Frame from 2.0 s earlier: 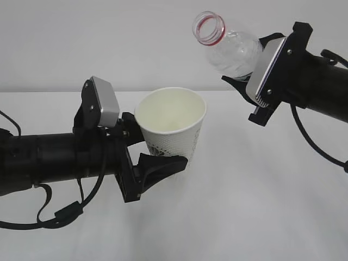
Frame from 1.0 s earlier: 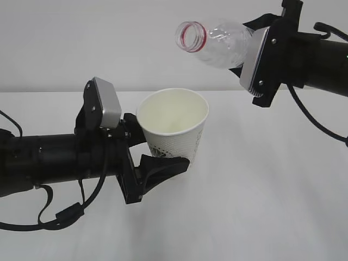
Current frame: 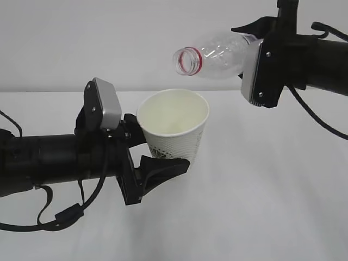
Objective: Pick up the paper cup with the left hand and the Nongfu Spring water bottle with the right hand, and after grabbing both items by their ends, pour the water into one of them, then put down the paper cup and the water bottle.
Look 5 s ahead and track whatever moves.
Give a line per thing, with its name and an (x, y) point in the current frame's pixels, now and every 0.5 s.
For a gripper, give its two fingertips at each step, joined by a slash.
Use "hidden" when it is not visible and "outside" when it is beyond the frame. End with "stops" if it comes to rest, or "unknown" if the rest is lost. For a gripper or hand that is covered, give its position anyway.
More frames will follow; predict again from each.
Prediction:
white paper cup: (173, 130) (174, 133) (175, 136) (176, 138) (177, 140) (177, 143) (178, 147) (178, 146) (178, 146) (178, 145) (178, 143)
clear plastic water bottle: (226, 55) (227, 57) (228, 60) (228, 62) stops
robot's left gripper: (169, 136)/(183, 163) (172, 141)/(184, 170) (172, 142)/(184, 170) (172, 142)/(184, 170) (172, 142)/(184, 170) (173, 146)/(184, 174) (174, 150)/(185, 180) (175, 150)/(185, 180) (175, 150)/(185, 180) (174, 148)/(185, 178) (174, 147)/(185, 175)

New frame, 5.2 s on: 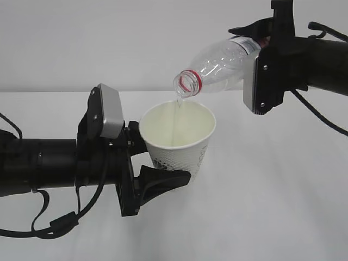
white paper cup: (177, 142) (177, 142) (177, 141) (177, 140) (177, 140) (178, 140) (180, 142) (183, 144) stops
robot's left gripper: (174, 147)/(185, 175) (174, 147)/(185, 175) (175, 145)/(186, 174) (175, 145)/(186, 173) (175, 145)/(186, 173) (175, 145)/(186, 173) (175, 145)/(186, 173) (182, 150)/(193, 180) stops

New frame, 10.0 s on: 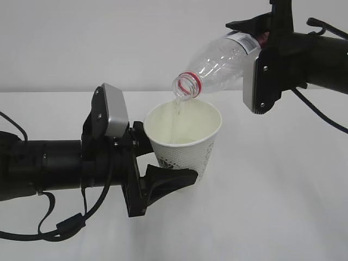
white paper cup: (183, 141) (183, 142) (184, 146) (184, 148) stops
robot's left gripper: (180, 146)/(192, 174) (179, 147)/(191, 175) (180, 151)/(192, 180) stops

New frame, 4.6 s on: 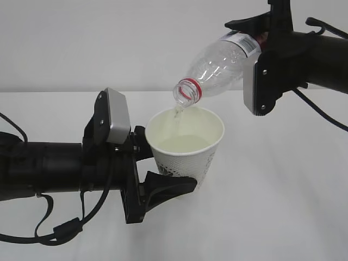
clear plastic water bottle: (227, 64) (227, 63) (227, 63) (227, 63) (227, 63) (227, 63) (227, 63) (227, 63) (228, 61) (227, 54) (227, 45)
robot's right gripper: (231, 59)/(229, 30) (231, 59)/(230, 30) (231, 59)/(229, 29) (231, 59)/(229, 29) (231, 59)/(229, 29) (231, 58)/(230, 29) (231, 58)/(229, 29) (231, 58)/(229, 29) (231, 57)/(229, 28) (232, 54)/(232, 23) (230, 53)/(234, 21)

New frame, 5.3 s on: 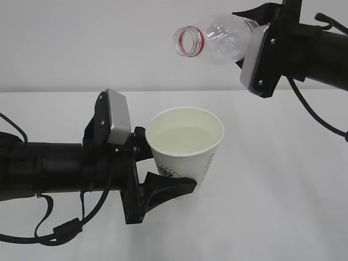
white paper cup: (184, 150) (184, 150) (184, 150) (184, 150) (184, 150) (184, 150) (184, 150) (184, 150) (182, 143) (169, 119) (156, 97)
clear plastic water bottle: (230, 39) (235, 27) (239, 18) (245, 11) (261, 9) (282, 14) (308, 41) (331, 60) (338, 67) stops
robot's left gripper: (180, 153)/(191, 182) (180, 153)/(191, 182) (180, 153)/(191, 182) (180, 153)/(191, 182) (180, 153)/(191, 182) (180, 153)/(191, 182) (179, 153)/(190, 182) (179, 153)/(190, 182) (178, 150)/(190, 178) (167, 125)/(184, 145) (145, 101)/(166, 116)
robot's right gripper: (229, 53)/(235, 21) (227, 53)/(238, 22) (224, 51)/(240, 24) (224, 49)/(242, 24) (236, 36)/(258, 18) (252, 48)/(276, 36) (271, 72)/(297, 64) (297, 91)/(325, 87) (300, 94)/(328, 90) stops

